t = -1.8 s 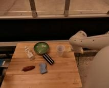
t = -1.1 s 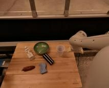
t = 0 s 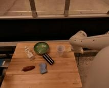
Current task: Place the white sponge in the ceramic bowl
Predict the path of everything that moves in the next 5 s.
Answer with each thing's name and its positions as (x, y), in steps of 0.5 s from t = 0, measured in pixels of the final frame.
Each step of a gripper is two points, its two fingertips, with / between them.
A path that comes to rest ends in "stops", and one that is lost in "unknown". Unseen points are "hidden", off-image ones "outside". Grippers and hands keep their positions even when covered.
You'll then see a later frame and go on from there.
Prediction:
robot's right gripper: (69, 52)/(81, 52) (69, 52)/(81, 52) (64, 51)/(76, 50) (51, 53)/(63, 50) (48, 54)/(60, 51) (45, 58)/(56, 53) (37, 67)/(48, 61) (37, 68)/(48, 61) (35, 70)/(46, 64) (35, 72)/(45, 65) (36, 72)/(46, 66)

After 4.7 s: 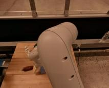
blue-grey sponge: (43, 68) (42, 69) (42, 69) (41, 67) (40, 60) (41, 51) (42, 47) (41, 46) (43, 46) stops
robot's right gripper: (35, 72)/(46, 66) (37, 73)/(47, 66) (40, 71)/(44, 69) (42, 70)/(42, 69) (42, 61)/(42, 60) (43, 51)/(44, 50) (41, 47)/(41, 46) (40, 46)/(41, 46) (44, 46)/(44, 45) (42, 47)/(46, 45) (40, 48)/(47, 43)

